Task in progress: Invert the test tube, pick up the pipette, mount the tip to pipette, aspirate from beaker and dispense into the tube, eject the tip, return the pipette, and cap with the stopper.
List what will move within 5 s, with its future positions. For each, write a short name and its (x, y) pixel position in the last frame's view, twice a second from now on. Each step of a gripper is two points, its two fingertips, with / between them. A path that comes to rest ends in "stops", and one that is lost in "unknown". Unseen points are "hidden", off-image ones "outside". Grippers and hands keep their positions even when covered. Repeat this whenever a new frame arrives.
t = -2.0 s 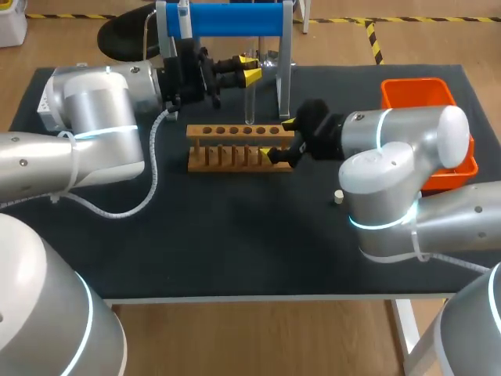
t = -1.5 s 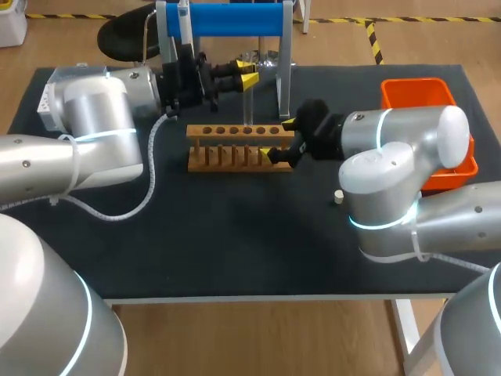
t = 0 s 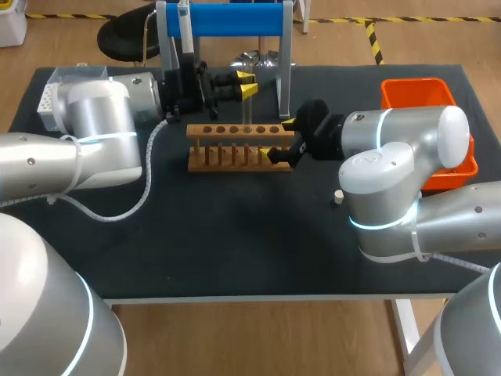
clear glass test tube: (247, 100) (247, 103) (247, 105) (246, 108) (246, 112) (245, 115) (246, 117) (246, 119) stops
robot's left gripper: (255, 78)/(257, 84) (254, 79)/(256, 85) (255, 83)/(256, 89) (255, 87)/(257, 92) (253, 89)/(255, 95) (252, 93)/(254, 99) (253, 96)/(254, 102) (255, 98)/(256, 104) (255, 100)/(256, 106) (253, 93)/(256, 112) (228, 80)/(233, 104)

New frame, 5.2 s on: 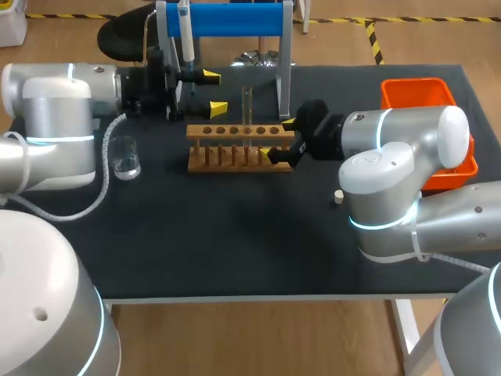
robot's left gripper: (221, 79)/(227, 103) (220, 79)/(227, 104) (143, 78)/(160, 98) (71, 87)/(100, 101) (60, 87)/(92, 97) (56, 85)/(89, 94) (57, 85)/(89, 94) (56, 82)/(88, 91) (56, 81)/(87, 89) (63, 83)/(85, 88) (67, 83)/(86, 87)

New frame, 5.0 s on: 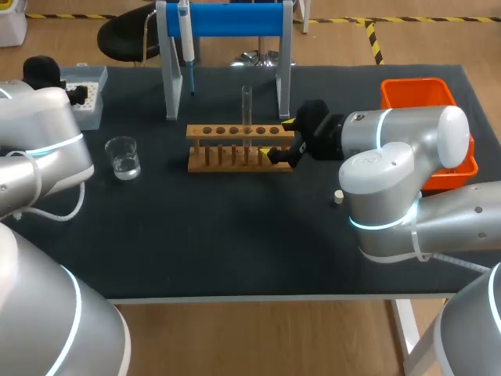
robot's left gripper: (67, 83)/(86, 87) (70, 85)/(85, 88) (71, 84)/(86, 87) (72, 85)/(85, 88) (73, 85)/(85, 88) (74, 86)/(84, 88) (76, 87)/(84, 89) (77, 88)/(83, 89) (80, 88)/(82, 89) (79, 86)/(82, 87) (77, 79)/(80, 80)

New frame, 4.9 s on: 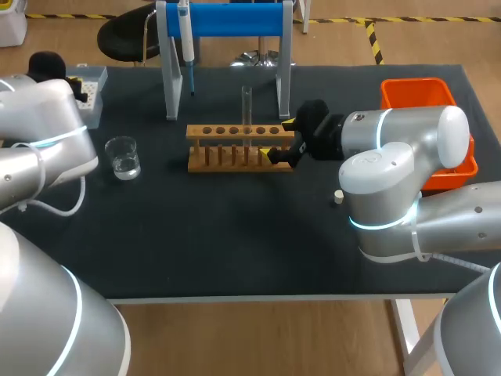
translucent blue pipette tip: hidden hidden hidden (93, 73) (86, 73) (118, 96) (134, 116) (158, 125) (205, 149) (224, 151) (228, 151)
robot's left gripper: (78, 81)/(80, 81) (75, 72)/(78, 73) (74, 63)/(77, 64) (97, 59)/(100, 60) (86, 60)/(88, 61) (122, 82)/(123, 84) (139, 103)/(140, 105) (164, 111)/(164, 113) (212, 139)/(213, 141) (234, 141)/(235, 143) (236, 140)/(236, 142)

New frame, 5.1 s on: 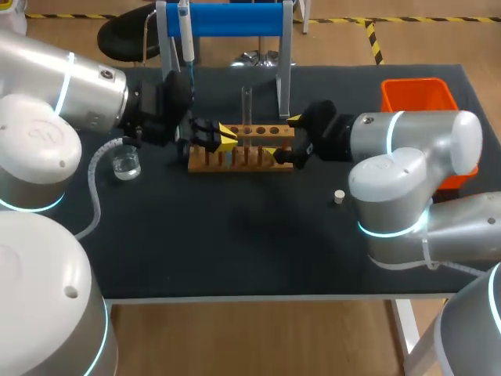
translucent blue pipette tip: (229, 151) (229, 151) (229, 151) (229, 151) (229, 151) (229, 151) (229, 151) (229, 151) (229, 151) (229, 151) (250, 155)
robot's left gripper: (236, 140)/(236, 142) (236, 140)/(236, 142) (236, 140)/(236, 143) (236, 140)/(236, 143) (236, 140)/(236, 143) (236, 140)/(236, 143) (236, 140)/(236, 143) (236, 140)/(236, 143) (236, 140)/(236, 143) (236, 140)/(237, 143) (234, 128)/(238, 155)
robot's right gripper: (266, 150)/(285, 125) (275, 160)/(288, 129) (274, 169)/(279, 133) (262, 170)/(262, 135) (247, 168)/(243, 134) (234, 169)/(230, 141) (223, 166)/(220, 146) (217, 166)/(214, 148) (215, 162)/(214, 151) (215, 157)/(215, 154) (233, 160)/(233, 157)

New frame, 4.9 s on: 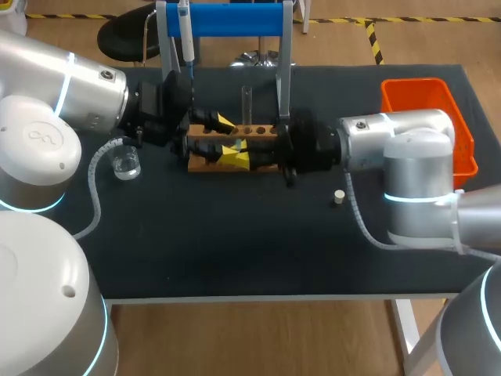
translucent blue pipette tip: (238, 154) (296, 160) (342, 168) (359, 171) stops
robot's left gripper: (235, 131)/(238, 152) (233, 125)/(239, 159) (233, 125)/(239, 159) (233, 125)/(239, 159) (233, 125)/(239, 159) (202, 95)/(216, 126) (176, 70)/(203, 93) (172, 60)/(206, 75) (170, 56)/(207, 65) (172, 52)/(210, 59) (170, 46)/(209, 51)
robot's right gripper: (225, 158)/(225, 156) (278, 161)/(278, 159) (328, 171)/(328, 168) (346, 173)/(346, 171) stops

